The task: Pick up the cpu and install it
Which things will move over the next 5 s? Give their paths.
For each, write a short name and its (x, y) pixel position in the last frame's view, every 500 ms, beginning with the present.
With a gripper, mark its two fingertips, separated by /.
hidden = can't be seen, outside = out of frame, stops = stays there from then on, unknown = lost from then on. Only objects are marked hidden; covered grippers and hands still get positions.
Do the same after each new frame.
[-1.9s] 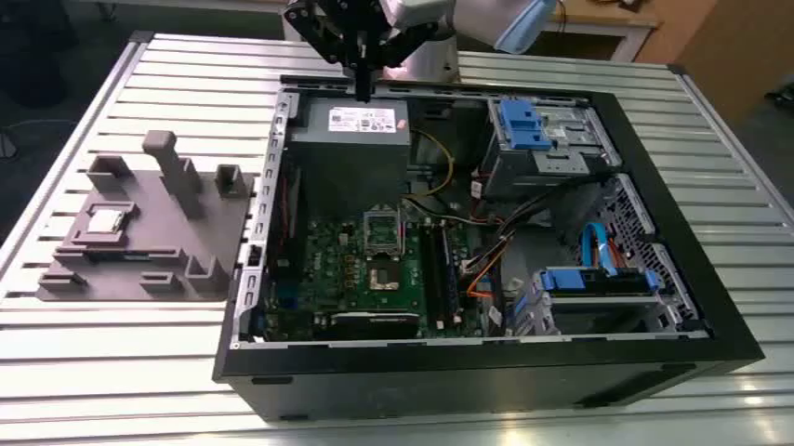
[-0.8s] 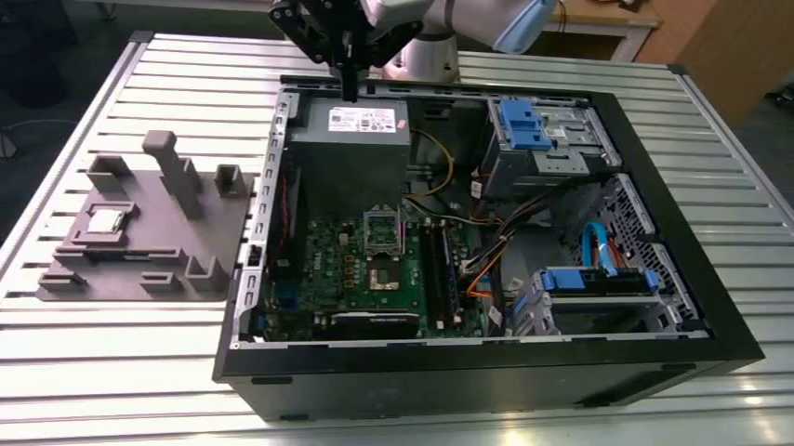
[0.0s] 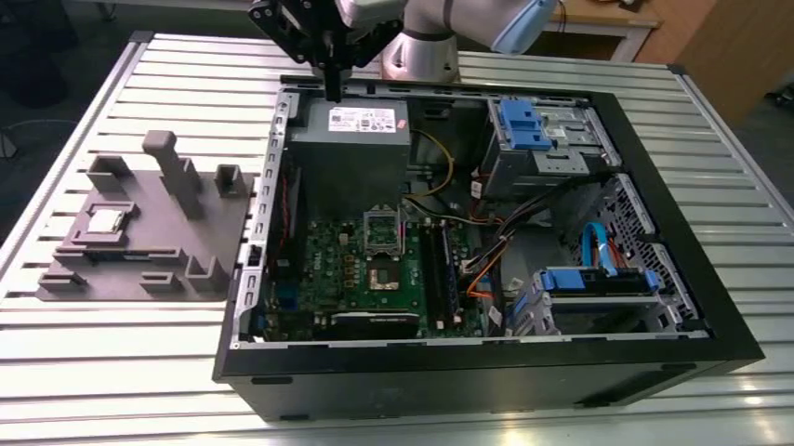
gripper: (337, 103)/(337, 103) (328, 103)/(328, 103) (317, 104)/(317, 104) (310, 105)/(310, 105) (304, 105)/(304, 105) (303, 105)/(303, 105) (302, 105)/(302, 105) stops

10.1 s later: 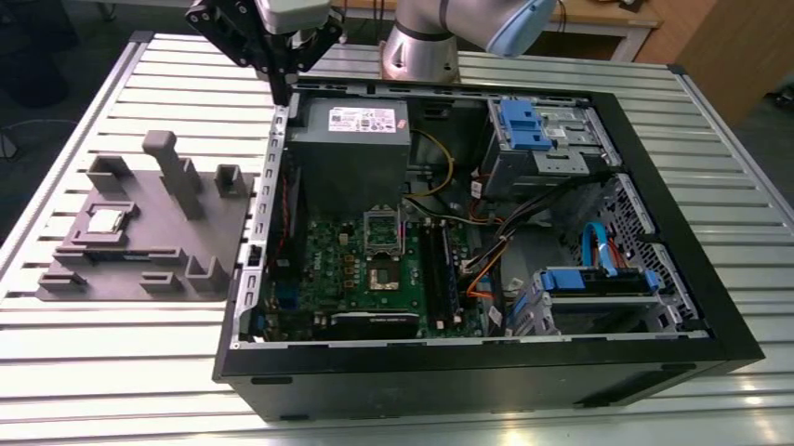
gripper: (286, 108)/(286, 108) (285, 108)/(285, 108) (282, 108)/(282, 108) (279, 108)/(279, 108) (276, 108)/(276, 108) (273, 108)/(273, 108) (271, 108)/(271, 108) stops

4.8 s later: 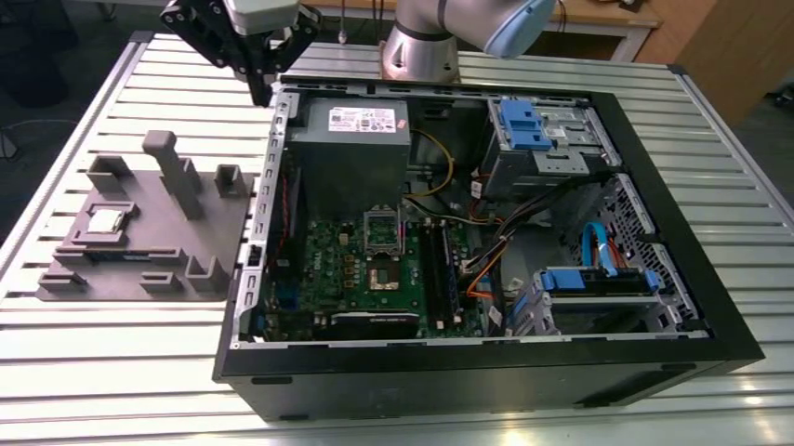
gripper: (267, 109)/(266, 109) (264, 110)/(263, 110) (257, 111)/(257, 111) (256, 111)/(256, 111) (255, 111)/(255, 111) stops

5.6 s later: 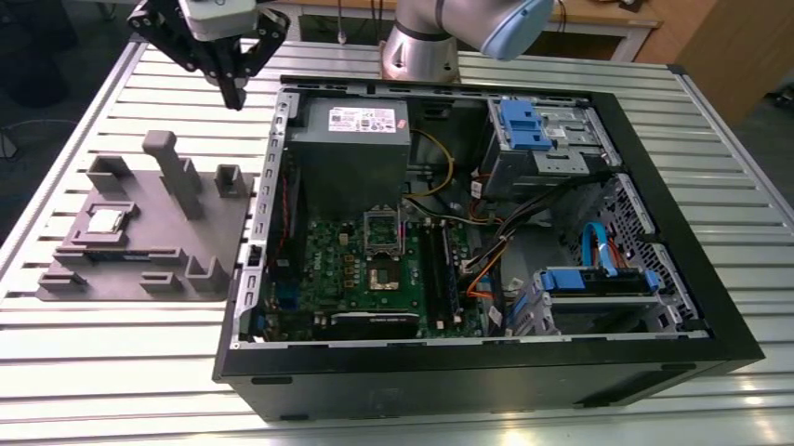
gripper: (241, 113)/(240, 113) (226, 113)/(226, 113) (208, 113)/(208, 113) (187, 114)/(187, 114) (167, 117)/(167, 117) (147, 119)/(147, 119) (125, 121)/(125, 121) (103, 124)/(103, 124) (81, 125)/(81, 125) (58, 127)/(58, 127) (39, 129)/(39, 129)

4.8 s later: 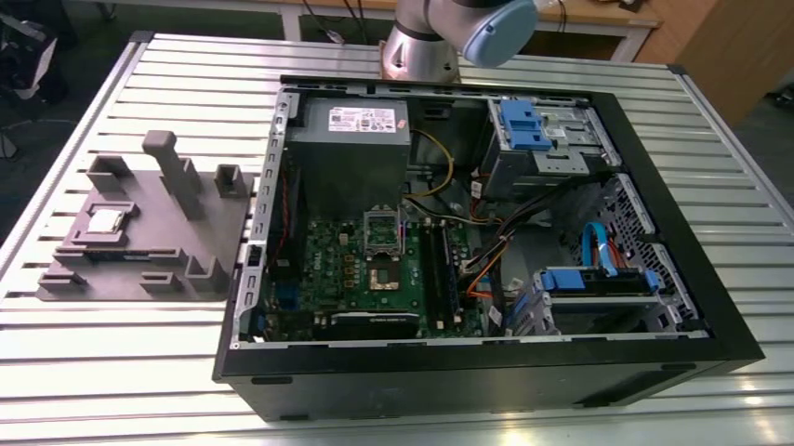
gripper: (44, 128)/(44, 128) (39, 129)/(39, 129) (39, 129)/(39, 129) (39, 129)/(39, 129) (44, 129)/(34, 129) (53, 129)/(25, 128) (61, 129)/(15, 126) (66, 129)/(9, 129) (68, 133)/(12, 133) stops

